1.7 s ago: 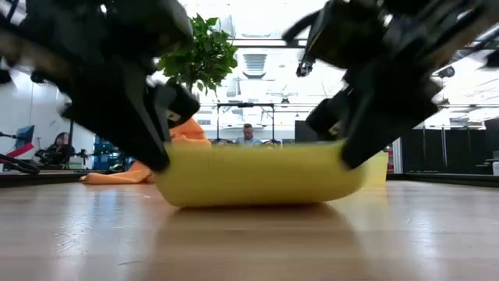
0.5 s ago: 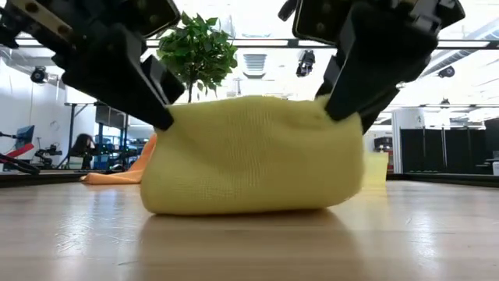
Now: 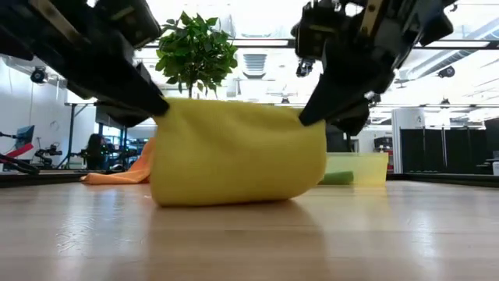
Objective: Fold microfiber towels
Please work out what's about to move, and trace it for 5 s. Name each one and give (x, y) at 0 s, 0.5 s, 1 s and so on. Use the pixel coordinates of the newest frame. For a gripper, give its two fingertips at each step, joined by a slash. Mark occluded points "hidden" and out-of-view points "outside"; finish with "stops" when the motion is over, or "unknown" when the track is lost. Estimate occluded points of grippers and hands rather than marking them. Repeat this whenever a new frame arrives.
yellow microfiber towel: (237, 155) (230, 160) (222, 165) (215, 171) (218, 168) (214, 166) (211, 167) (217, 172) (222, 176) stops
robot's left gripper: (165, 114)/(165, 114) (181, 140)/(181, 140) (176, 150)/(176, 150) (171, 156)/(171, 156) (181, 142)/(181, 142) (170, 150)/(170, 150) (166, 151)/(166, 151) (173, 168)/(173, 168) (186, 167)/(186, 167) (197, 159)/(197, 159) (196, 164)/(196, 164)
robot's right gripper: (307, 123)/(307, 124) (285, 133)/(285, 133) (267, 114)/(268, 117) (260, 128)/(261, 131) (246, 165)/(246, 165) (249, 190)/(249, 190) (251, 191)/(251, 191) (252, 185)/(252, 185) (273, 145)/(273, 145) (258, 155)/(258, 155) (247, 143)/(247, 143)

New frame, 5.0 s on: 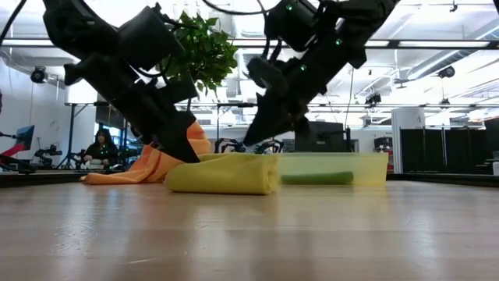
yellow microfiber towel: (224, 175) (225, 177) (225, 178) (225, 178) (226, 178) (227, 179) (228, 180) (232, 180) (243, 181) (273, 181) (280, 181)
robot's left gripper: (196, 164)/(196, 164) (192, 176)/(193, 177) (195, 148)/(200, 150) (229, 153)/(229, 155) (227, 168)/(226, 170) (208, 176)/(206, 180) (202, 173)/(203, 176) (192, 161)/(195, 162) (184, 192)/(187, 194) (226, 195)/(228, 194) (223, 142)/(224, 143)
robot's right gripper: (247, 143)/(247, 143) (256, 166)/(256, 166) (247, 147)/(247, 148) (234, 134)/(236, 140) (242, 168)/(245, 170) (253, 170)/(255, 172) (262, 173)/(263, 175) (269, 139)/(278, 154) (268, 72)/(280, 105) (321, 90)/(342, 125) (338, 143)/(361, 169)

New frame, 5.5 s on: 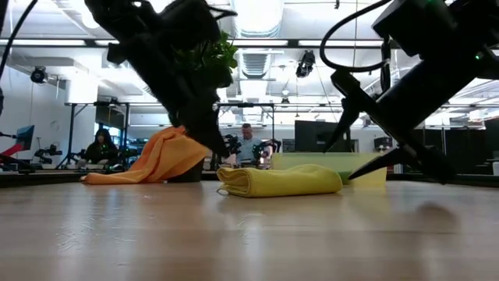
yellow microfiber towel: (280, 181) (284, 181) (287, 180) (287, 180) (285, 180) (282, 179) (275, 174) (279, 153) (286, 128) (300, 75) (310, 94)
robot's left gripper: (225, 154)/(228, 155) (237, 192)/(238, 192) (236, 207)/(236, 207) (235, 209)/(235, 209) (235, 209)/(235, 209) (235, 209)/(235, 209) (250, 145)/(251, 144) (248, 121)/(254, 114) (238, 109)/(245, 98) (224, 79)/(230, 67) (226, 97)/(232, 85)
robot's right gripper: (325, 153)/(347, 177) (320, 149)/(341, 173) (324, 171)/(348, 195) (317, 175)/(338, 197) (309, 172)/(328, 193) (305, 171)/(317, 183) (309, 175)/(310, 176) (300, 156)/(301, 156) (297, 96)/(297, 97) (312, 49)/(312, 50) (316, 71)/(316, 71)

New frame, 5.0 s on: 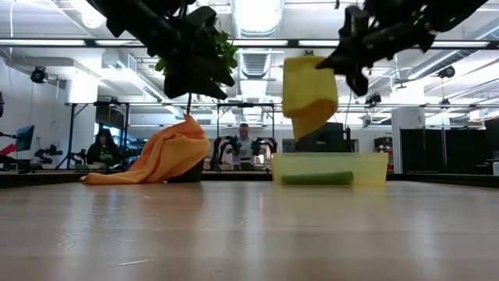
yellow microfiber towel: (310, 94) (279, 110) (267, 142) (280, 151) (292, 159) (298, 164) (300, 166) stops
robot's right gripper: (316, 71)/(316, 71) (282, 87)/(282, 88) (270, 123)/(270, 123) (289, 138)/(289, 139) (298, 151)/(298, 151) (300, 159)/(300, 160) (301, 161)/(304, 161) (301, 145)/(305, 148) (302, 159)/(302, 159) (297, 160)/(297, 160) (290, 160)/(290, 160)

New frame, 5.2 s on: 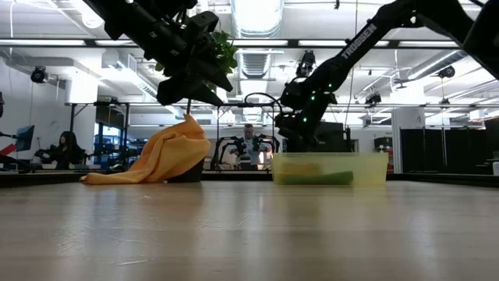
grey waffle-weave towel: hidden hidden hidden hidden hidden hidden hidden hidden hidden (491, 152) (456, 162)
robot's left gripper: (222, 104)/(230, 91) (222, 103)/(229, 91) (230, 87)/(233, 73) (223, 82)/(221, 64) (241, 61)/(243, 42) (240, 62)/(242, 42) (240, 63)/(242, 43) (240, 63)/(242, 43) (240, 62)/(242, 43) (263, 45)/(265, 21) (349, 81)/(356, 54)
robot's right gripper: (286, 164)/(286, 164) (303, 103)/(303, 103) (357, 26)/(357, 26) (454, 41)/(454, 41) outside outside outside outside outside (466, 100)/(466, 100) (398, 85)/(398, 85)

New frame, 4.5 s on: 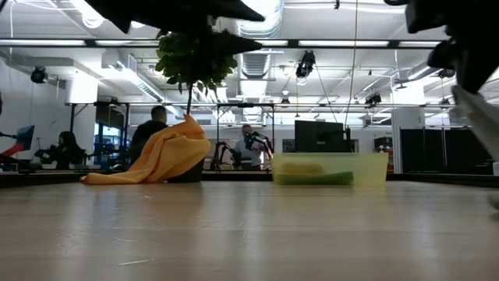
grey waffle-weave towel: (491, 152) (456, 162) (443, 159) (441, 158) (417, 156) (398, 154) (372, 139) (352, 134) (329, 130) (312, 127) (318, 126)
robot's left gripper: (263, 45)/(265, 21) (349, 81)/(356, 54) (384, 73)/(393, 46) (378, 86)/(390, 62) (382, 78)/(393, 54) (386, 77)/(395, 51) (383, 50)/(377, 15) (328, 93)/(327, 67) (292, 74)/(292, 74) (255, 80)/(255, 79) (270, 83)/(265, 71)
robot's right gripper: (466, 100)/(466, 100) (398, 85)/(398, 85) (389, 76)/(389, 76) (387, 70)/(387, 70) (361, 62)/(361, 62) (340, 32)/(340, 32) (349, 20)/(349, 20) (360, 15)/(360, 15) (369, 25)/(369, 25) (368, 22)/(368, 22) (365, 14)/(365, 14)

